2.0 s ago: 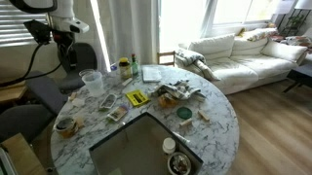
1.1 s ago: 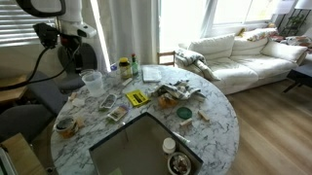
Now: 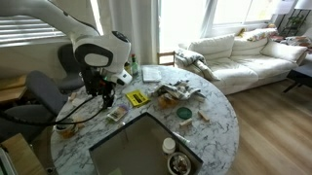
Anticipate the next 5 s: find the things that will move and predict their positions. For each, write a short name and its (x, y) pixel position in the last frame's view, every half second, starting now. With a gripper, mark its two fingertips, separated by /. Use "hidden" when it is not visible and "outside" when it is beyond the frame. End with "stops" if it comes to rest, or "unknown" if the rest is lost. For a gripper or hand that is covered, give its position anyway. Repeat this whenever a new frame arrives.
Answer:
gripper: (105, 109)/(100, 96) (107, 110)/(101, 97) (112, 119)/(106, 106) (118, 123)/(112, 111) (117, 119)/(113, 109) (121, 105)/(121, 102) (120, 115)/(119, 106) (112, 121)/(108, 107) (110, 120)/(106, 106) (109, 117)/(107, 111) (110, 113)/(109, 110)

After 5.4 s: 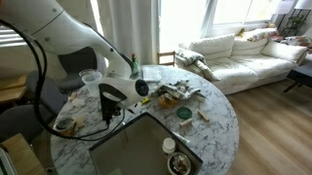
tan packet with purple end: hidden hidden hidden (115, 103) (116, 102) (117, 105) (119, 107) (120, 107) stops
gripper: (110, 109)/(110, 107) (111, 107)/(111, 106) (110, 103)/(110, 102) (113, 101)/(114, 100) (114, 97)/(115, 96) (116, 100)/(116, 99) (119, 102)/(119, 101) (122, 105)/(122, 104) (121, 109)/(126, 103) (124, 111)/(133, 98) (118, 113)/(123, 98)

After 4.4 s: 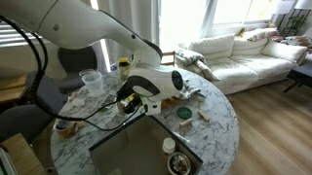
gripper: (124, 110)/(133, 99) (120, 113)/(126, 98) (105, 111)/(106, 96) (106, 111)/(106, 96) (102, 109)/(101, 95) (103, 109)/(102, 95) (101, 111)/(97, 97) (103, 114)/(96, 101) (108, 113)/(102, 101) (106, 112)/(102, 104) (105, 111)/(104, 109)

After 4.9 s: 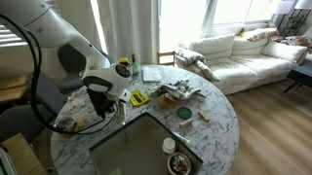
gripper: (105, 111)/(104, 109) (104, 109)/(104, 109) (95, 104)/(95, 104) (89, 100)/(89, 100) (90, 99)/(90, 98) (92, 99)/(92, 98) (94, 96)/(95, 96) (98, 98)/(98, 98) (97, 100)/(100, 97) (95, 102)/(101, 91) (103, 98)/(108, 84)

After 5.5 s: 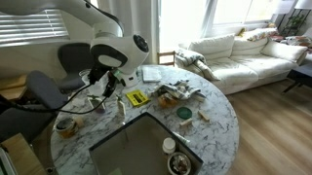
tan packet with purple end: (121, 107) (121, 107) (121, 107) (121, 107) (121, 107) (121, 107) (115, 100) (101, 84) (88, 74) (82, 67) (84, 68)
gripper: (105, 96)/(109, 82) (120, 95)/(126, 82) (120, 98)/(127, 86) (115, 101)/(123, 90) (114, 104)/(121, 95) (117, 102)/(119, 100) (114, 97)/(116, 94) (95, 73)/(96, 71) (79, 61)/(79, 59) (82, 60)/(81, 58) (83, 61)/(82, 59)

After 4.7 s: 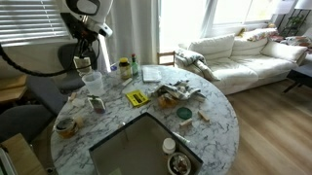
tan packet with purple end: (83, 66) (85, 69) (93, 72) (96, 77) (96, 86) stops
clear plastic cup: (88, 78) (88, 78) (88, 78) (87, 78) (81, 82) (74, 88) (67, 90) stops
gripper: (82, 59)/(81, 57) (85, 64)/(84, 61) (92, 67)/(91, 64) (96, 69)/(95, 67) (99, 70)/(97, 62) (108, 72)/(108, 62) (112, 75)/(114, 64) (108, 78)/(111, 69) (104, 81)/(108, 72) (100, 90)/(104, 81) (94, 103)/(97, 95)

